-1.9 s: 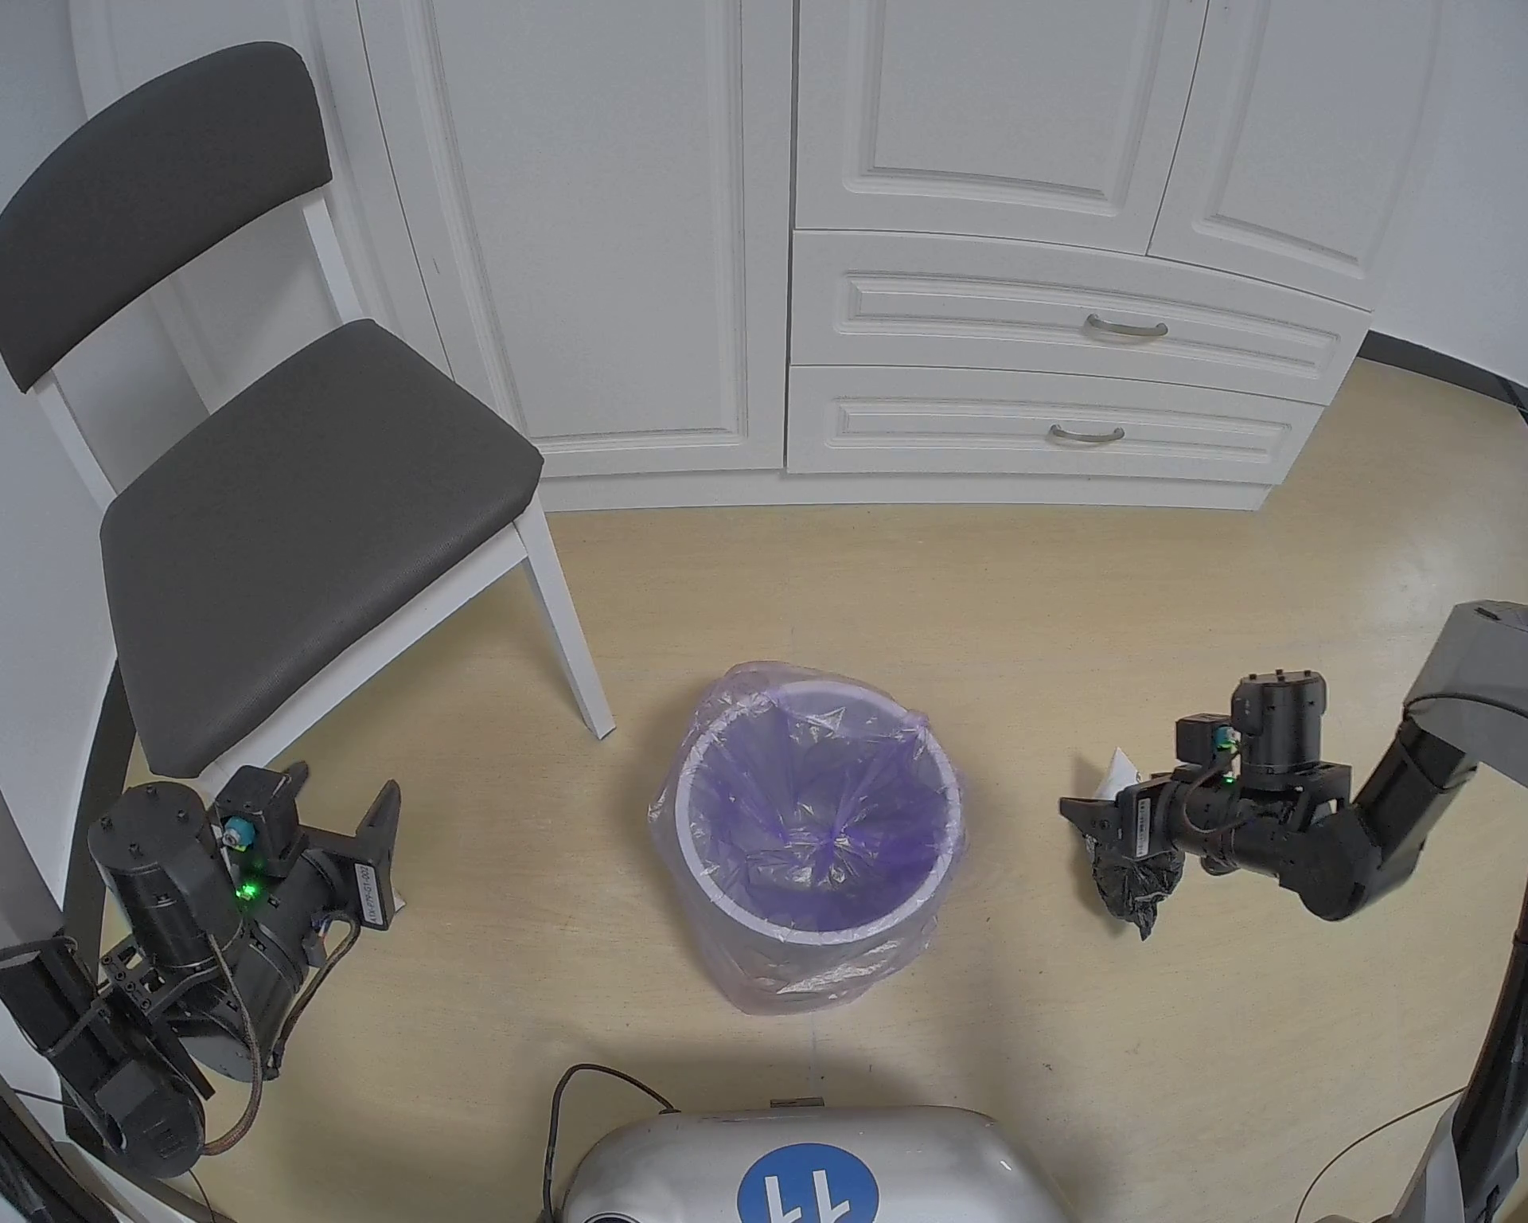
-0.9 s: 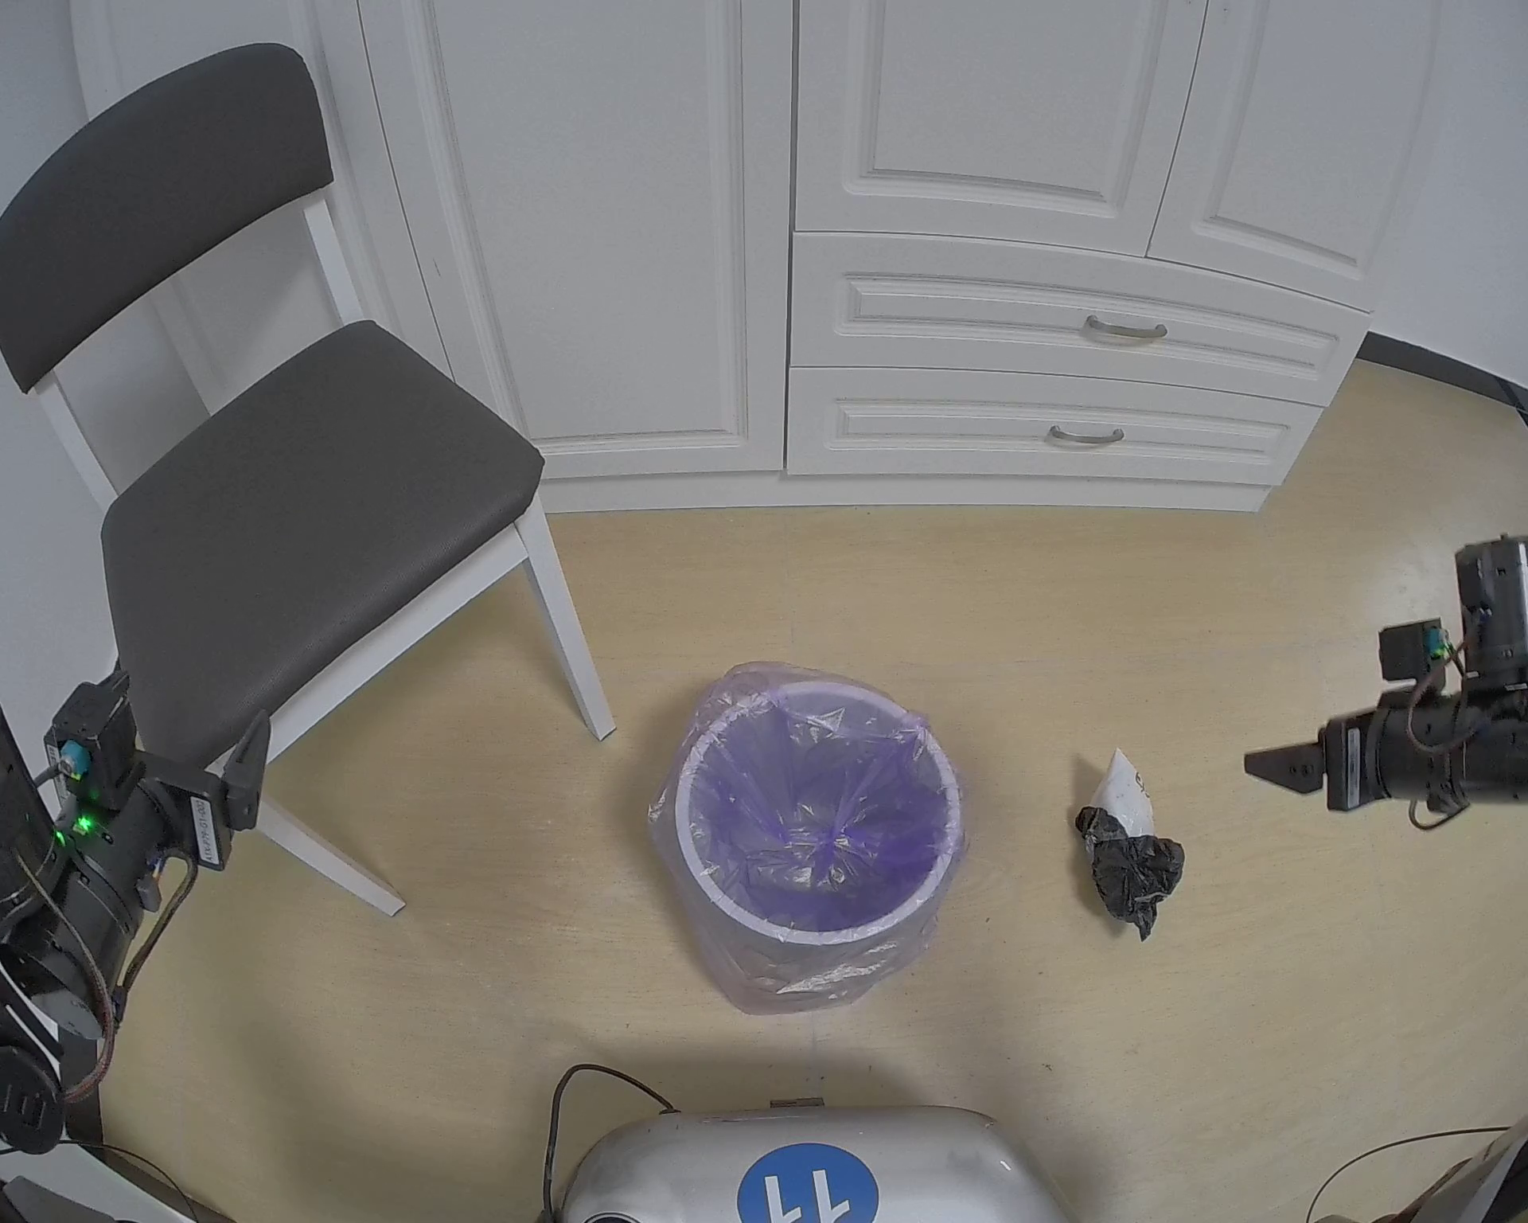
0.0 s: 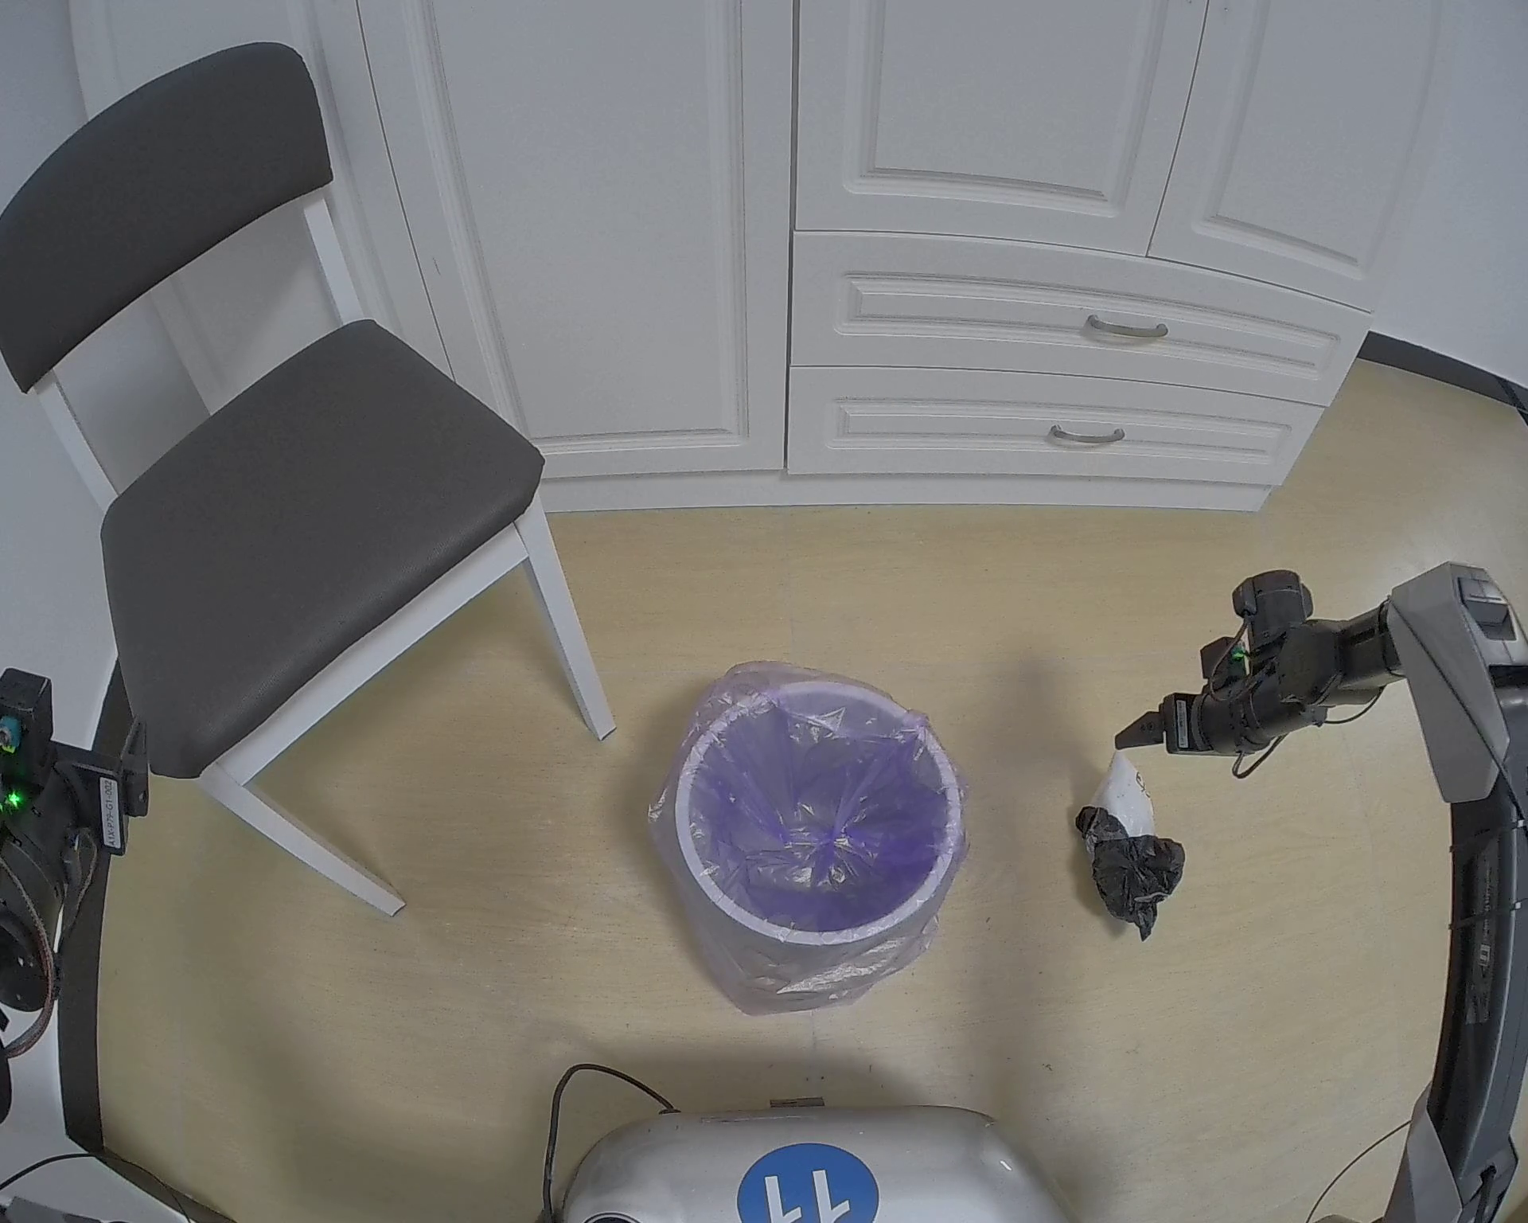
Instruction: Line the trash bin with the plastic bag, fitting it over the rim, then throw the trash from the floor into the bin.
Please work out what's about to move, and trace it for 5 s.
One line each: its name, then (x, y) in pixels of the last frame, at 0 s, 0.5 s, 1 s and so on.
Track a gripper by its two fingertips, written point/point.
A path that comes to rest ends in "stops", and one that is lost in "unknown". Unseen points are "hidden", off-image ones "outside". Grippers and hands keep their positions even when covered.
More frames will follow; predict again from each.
crumpled black and white plastic trash: (1129, 848) (1129, 848) (1128, 848) (1124, 850) (1129, 831) (1148, 783) (1122, 690) (974, 607) (888, 689) (829, 748) (817, 780)
robot's left gripper: (18, 698)/(139, 731) (25, 714)/(144, 749) (23, 711)/(143, 745) (20, 707)/(140, 740) (19, 707)/(139, 740) (0, 690)/(120, 720) outside/(80, 707) outside/(70, 704) outside/(70, 705) outside/(79, 710) outside/(82, 716)
robot's right gripper: (1122, 746)/(1192, 749) (1107, 813)/(1173, 815) (1100, 837)/(1167, 835) (1096, 854)/(1160, 847) (1131, 835)/(1136, 835) (1145, 791)/(1150, 791) (1114, 702)/(1120, 703) (961, 598)/(968, 600) (872, 641)/(880, 639) (824, 765)/(832, 761) (812, 789)/(820, 786)

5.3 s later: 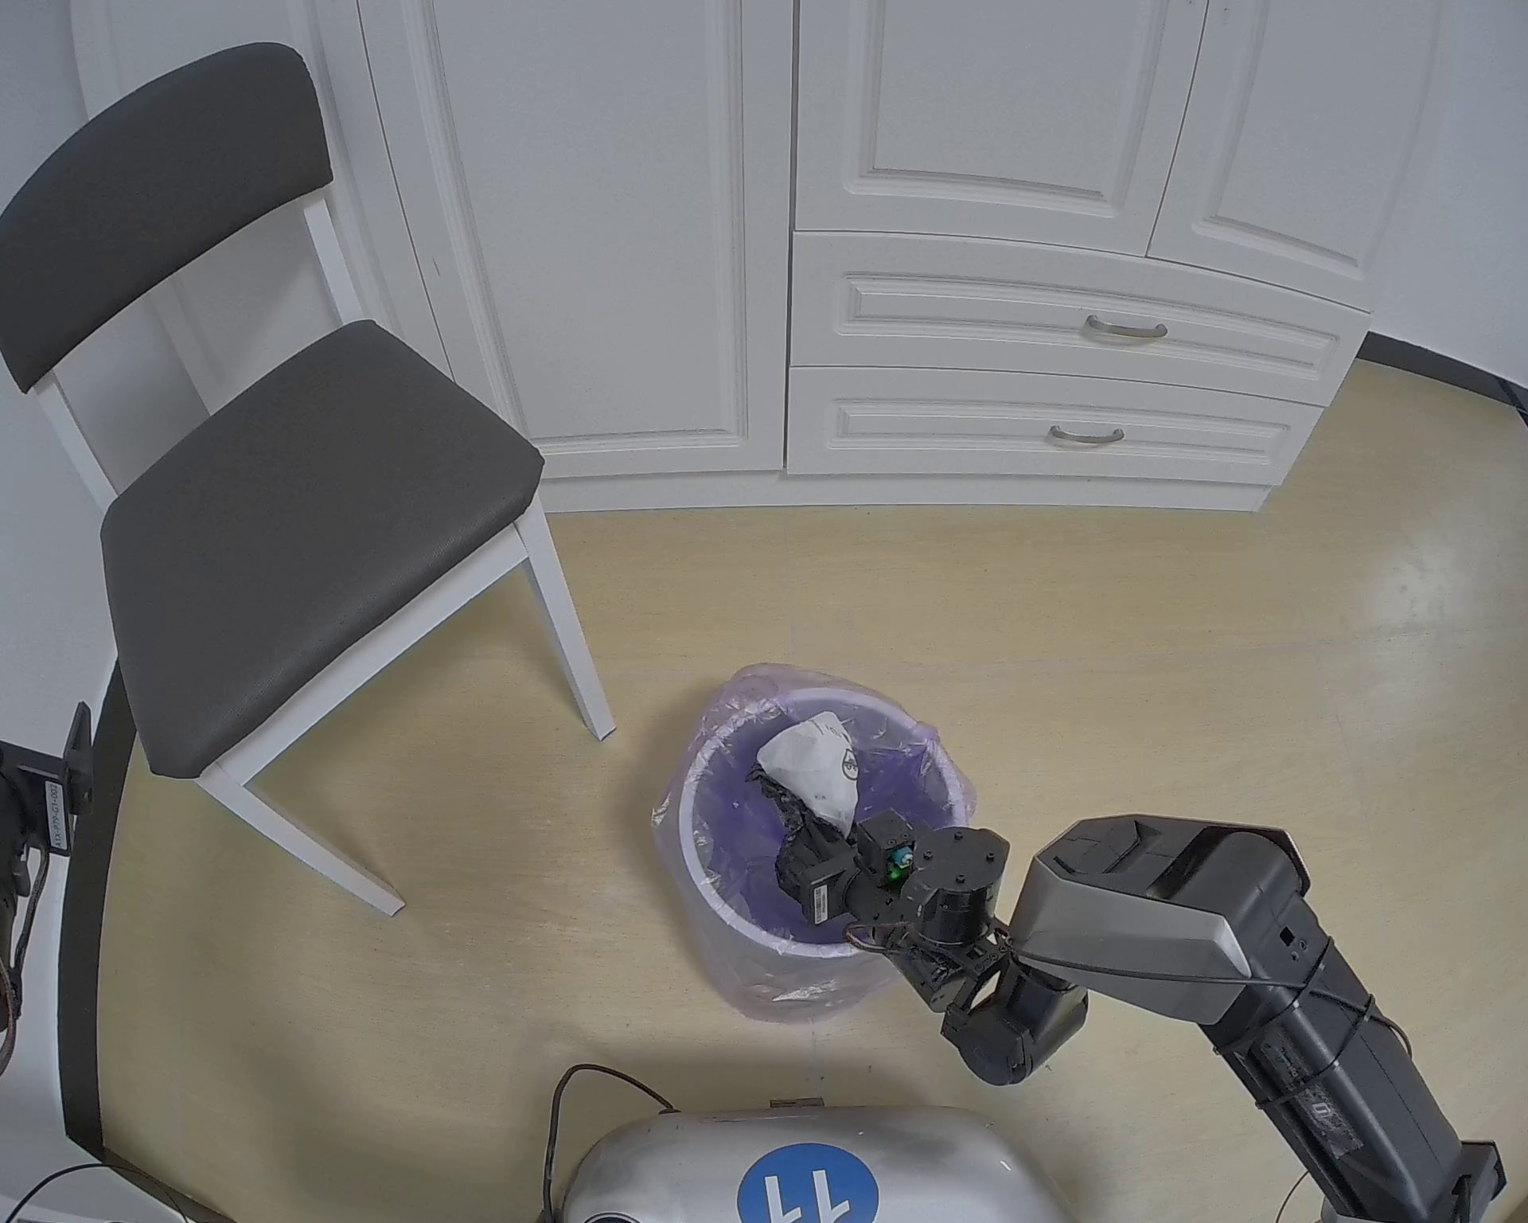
crumpled black and white plastic trash: (814, 807) (797, 778) (792, 747) (816, 754) (828, 776) (823, 795) (819, 815) stops
robot's left gripper: outside/(83, 717) outside/(84, 718) outside/(88, 720) outside/(88, 720) outside/(89, 722) outside/(87, 723) outside/(87, 722) outside/(86, 719) outside/(120, 735) (26, 769)/(148, 830) outside/(21, 795)
robot's right gripper: (812, 813)/(819, 810) (798, 768)/(806, 766) (784, 748)/(792, 747) (820, 764)/(828, 763) (817, 780)/(824, 779) (770, 792)/(865, 774) (773, 786)/(872, 767) (798, 743)/(907, 722) (917, 731)/(1030, 706) (1049, 742)/(1158, 726) (1184, 739)/(1289, 723)

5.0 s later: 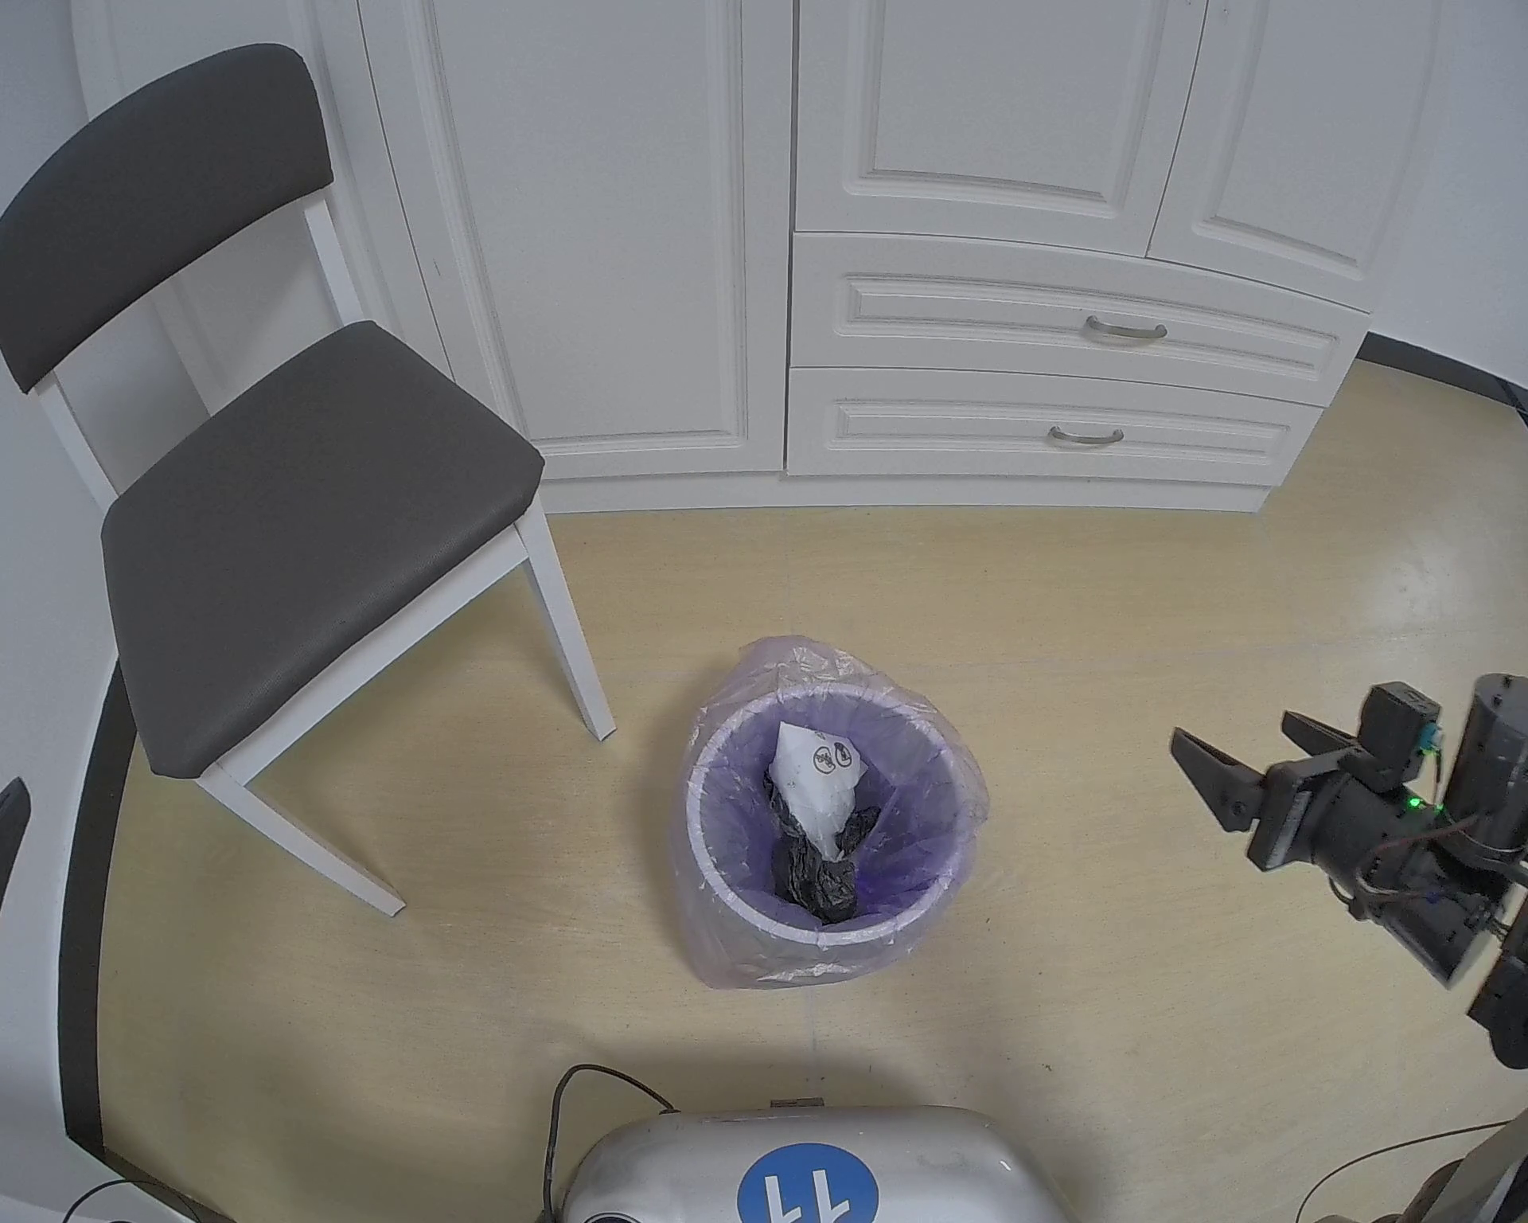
robot's left gripper: outside/(21, 795) outside outside outside outside outside outside outside/(33, 1024) outside/(28, 990) outside/(81, 1010) (16, 1001)/(128, 1045)
robot's right gripper: (1184, 739)/(1289, 723) (1403, 814)/(1464, 785) (1526, 873)/outside outside outside outside (1504, 986)/outside (1434, 1068)/(1493, 975) (1505, 964)/outside (1513, 949)/outside (1464, 998)/outside

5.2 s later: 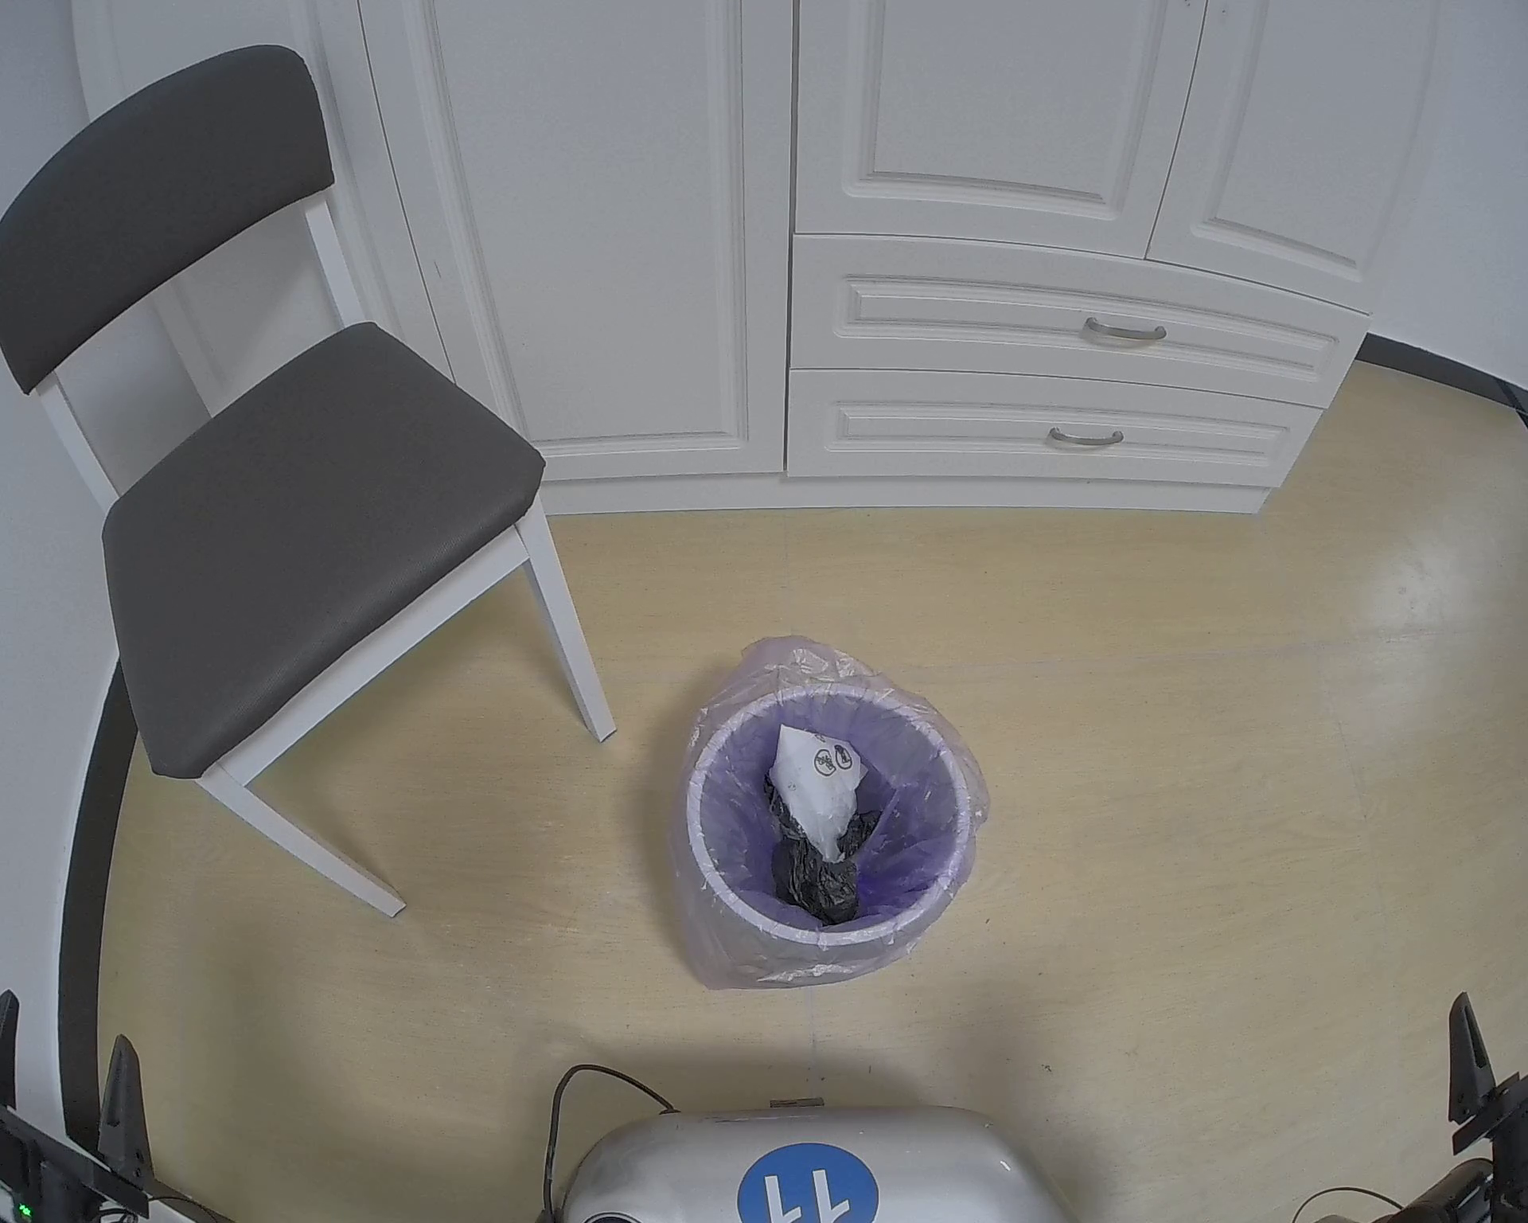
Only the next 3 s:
robot's left gripper: (18, 1003)/(128, 1045) (38, 1010)/(148, 1059) (42, 1011)/(151, 1062) (66, 1031)/(173, 1081) stops
robot's right gripper: (1462, 1000)/outside (1441, 1020)/outside (1429, 1033)/(1521, 963) (1437, 1024)/(1518, 974) (1422, 1040)/(1506, 984) stops

